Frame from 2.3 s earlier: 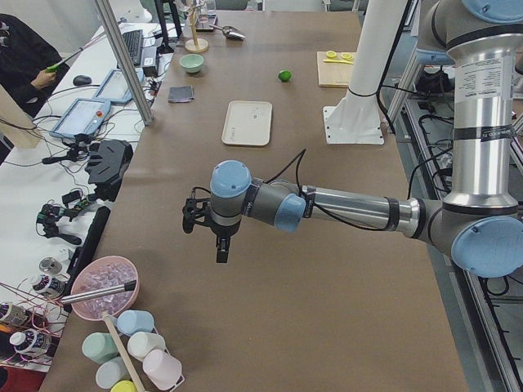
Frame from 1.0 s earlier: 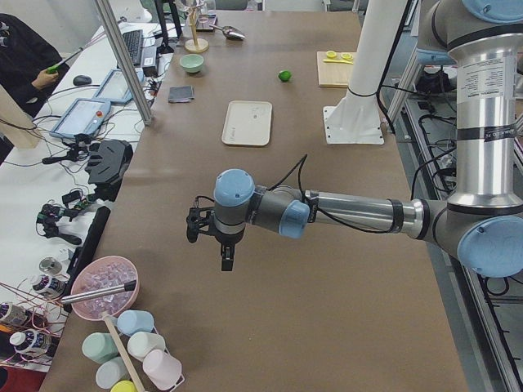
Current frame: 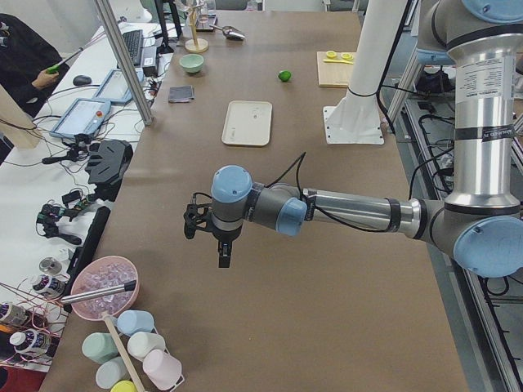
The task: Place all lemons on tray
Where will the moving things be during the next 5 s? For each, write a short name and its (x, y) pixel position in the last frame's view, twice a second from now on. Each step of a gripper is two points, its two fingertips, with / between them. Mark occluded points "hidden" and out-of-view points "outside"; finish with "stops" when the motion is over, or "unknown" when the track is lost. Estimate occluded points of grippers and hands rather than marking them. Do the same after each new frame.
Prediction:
green lime: (284, 76) (284, 76) (284, 76) (284, 76) (284, 76) (284, 76) (284, 76) (284, 76) (284, 76) (280, 74) (273, 71)
robot's left gripper: (223, 263)/(224, 236) (213, 245)/(217, 218) (198, 229)/(207, 203) (195, 227)/(203, 201) (198, 221)/(204, 195) (198, 214)/(204, 189) (198, 212)/(205, 188) (198, 211)/(206, 187) (198, 211)/(206, 186) (200, 210)/(207, 186) (212, 205)/(220, 183)
robot's right gripper: (267, 1)/outside outside (258, 6)/(258, 1) (251, 22)/(250, 18) (252, 46)/(253, 41) (265, 67)/(265, 61) (277, 74)/(276, 68) (284, 78)/(283, 70) (286, 81)/(285, 74) (281, 78)/(280, 74) (271, 73)/(271, 70)

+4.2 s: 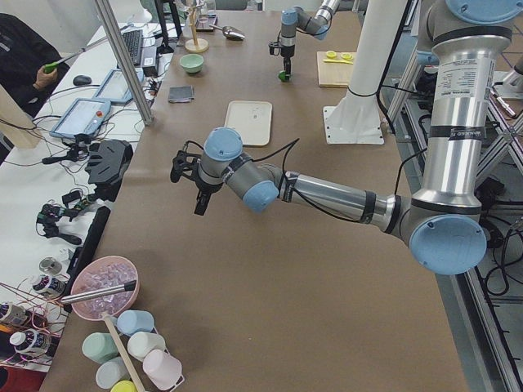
yellow lemon: hidden hidden hidden (253, 194) (253, 194) (253, 194) (254, 196) hidden hidden hidden (237, 115)
green lime: (284, 76) (277, 73) (269, 70) (262, 68) (258, 71) (254, 73) (251, 75) (248, 77) (245, 79) hidden hidden
robot's left gripper: (198, 210)/(205, 186) (205, 208)/(212, 184) (219, 201)/(228, 180) (229, 194)/(242, 178) (237, 190)/(253, 177) (239, 194)/(255, 182) (240, 200)/(256, 188) (248, 193)/(260, 183) (243, 158)/(251, 146) (235, 132)/(240, 120) (234, 124)/(239, 112)
robot's right gripper: (285, 81)/(284, 75) (276, 75)/(276, 71) (267, 73)/(267, 70) (262, 72)/(262, 69) (258, 74)/(258, 71) (254, 77)/(254, 74) (251, 79)/(251, 76) (249, 80)/(249, 77) (244, 85)/(244, 82) (240, 98)/(240, 94) (247, 110)/(247, 105)

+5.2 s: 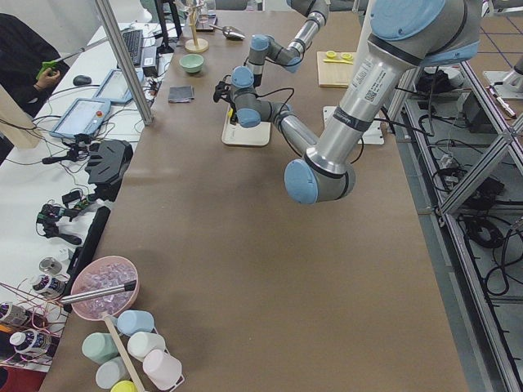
yellow lemon: (237, 115) (245, 120) (252, 124) (253, 126) hidden hidden (253, 126) stops
robot's left gripper: (234, 124)/(239, 112) (242, 128)/(247, 117) (250, 132)/(254, 121) (238, 132)/(244, 117) (209, 137)/(216, 121) (189, 166)/(200, 150) (178, 203)/(190, 185) (165, 235)/(179, 212) (200, 277)/(210, 250) (212, 290)/(219, 261) (214, 293)/(221, 264)
robot's right gripper: (248, 112)/(247, 107) (241, 106)/(240, 99) (229, 89)/(230, 84) (227, 76)/(228, 71) (231, 59)/(229, 52) (230, 46)/(228, 39) (232, 20)/(229, 11) outside (256, 2)/outside (260, 3)/outside (260, 3)/outside

